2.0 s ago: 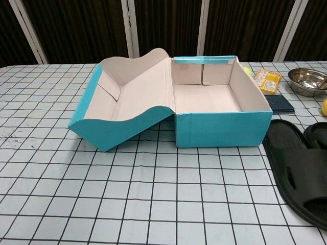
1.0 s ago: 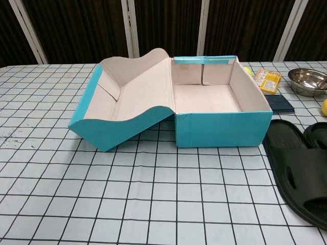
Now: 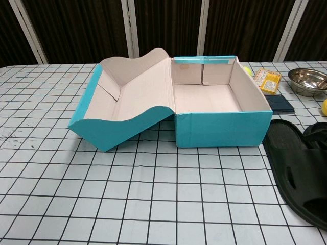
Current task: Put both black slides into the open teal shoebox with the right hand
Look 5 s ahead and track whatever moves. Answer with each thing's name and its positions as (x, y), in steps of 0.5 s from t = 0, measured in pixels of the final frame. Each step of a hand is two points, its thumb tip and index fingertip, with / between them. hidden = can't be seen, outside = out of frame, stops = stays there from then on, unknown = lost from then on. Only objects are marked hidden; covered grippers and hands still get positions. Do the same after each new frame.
black slide sandal: (306, 173) (306, 173) (306, 173) (304, 173) (310, 158) (322, 106) (286, 45) (211, 43) (184, 50) (192, 66) (197, 71)
five-fingered robot hand with orange thumb tip: (326, 204)/(303, 138) (326, 204)/(293, 142) (322, 203)/(288, 149) (322, 199)/(287, 151) (326, 181)/(297, 136) (326, 130)/(314, 84) (300, 58)/(294, 20) (220, 51)/(217, 19) (187, 56)/(184, 26) (195, 72)/(192, 44) (200, 77)/(196, 50)

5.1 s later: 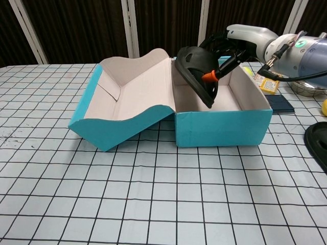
black slide sandal: (198, 72) (200, 76) (194, 76) (193, 79) (197, 76) (198, 72) (199, 72) (191, 77) (184, 84) (183, 86) (183, 90)
five-fingered robot hand with orange thumb tip: (201, 78)/(197, 52) (204, 81)/(200, 54) (196, 81)/(194, 55) (197, 90)/(194, 63) (201, 81)/(196, 56) (201, 76)/(198, 54) (200, 74)/(197, 54) (193, 78)/(191, 57) (186, 87)/(184, 66) (185, 89)/(183, 69) (187, 93)/(184, 72)

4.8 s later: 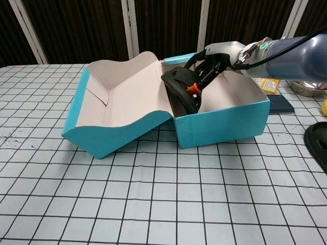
black slide sandal: (183, 88) (184, 92) (182, 94) (179, 95) (180, 94) (180, 94) (180, 93) (183, 93) (186, 93) stops
five-fingered robot hand with orange thumb tip: (186, 91)/(183, 70) (189, 96)/(185, 74) (189, 102)/(183, 79) (187, 104)/(181, 80) (190, 106)/(183, 82) (191, 109)/(185, 85) (193, 111)/(185, 86) (198, 110)/(188, 83) (203, 108)/(188, 79) (209, 96)/(193, 66) (246, 88)/(239, 74)

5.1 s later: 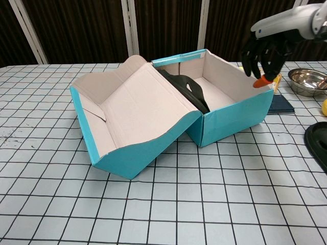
black slide sandal: (186, 94) (186, 94) (186, 94) (186, 94) (185, 93) (180, 90) stops
open teal shoebox: (171, 107) (171, 107) (171, 107) (171, 107) (170, 106) (167, 102) stops
five-fingered robot hand with orange thumb tip: (253, 86)/(248, 76) (284, 135)/(274, 123) (262, 159)/(257, 150) (234, 155)/(229, 149) (216, 148)/(213, 143) (200, 143)/(197, 140) (251, 140)/(237, 133) (310, 147)/(280, 131) (326, 148)/(310, 123) (326, 144)/(324, 112) (326, 148)/(324, 117)

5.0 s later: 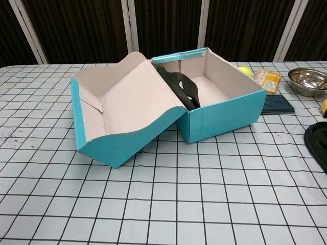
black slide sandal: (326, 153) (325, 152) (326, 148) (326, 148) (325, 152) (325, 145) (323, 114) (296, 83) (238, 57) (218, 35) (201, 45)
five-fingered robot hand with orange thumb tip: (326, 148)/(324, 117) (326, 157)/(316, 127) (326, 156)/(315, 127) (326, 158)/(321, 127) (326, 158)/(316, 132) (326, 147)/(316, 125) (324, 113)/(315, 93) (299, 68)/(275, 50) (233, 41)/(217, 19) (217, 25)/(207, 3) (200, 36)/(189, 17)

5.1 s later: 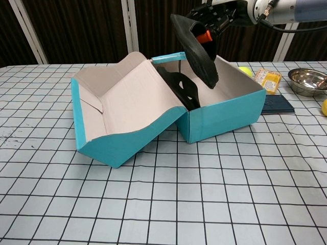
black slide sandal: (180, 90) (180, 90) (180, 90) (181, 91) (185, 96) (188, 96) stops
black slide sandal: (197, 48) (195, 55) (199, 60) (205, 73) (210, 88) (214, 92) (217, 94) stops
open teal shoebox: (167, 102) (167, 102) (167, 102) (168, 103) (174, 108) (176, 109) stops
five-fingered robot hand with orange thumb tip: (196, 40)/(185, 21) (195, 46)/(188, 28) (200, 49)/(196, 31) (207, 63)/(203, 45) (212, 80)/(206, 61) (216, 88)/(208, 66) (220, 92)/(209, 69) (228, 92)/(209, 65) (238, 90)/(211, 62) (249, 79)/(221, 54) (259, 62)/(237, 40)

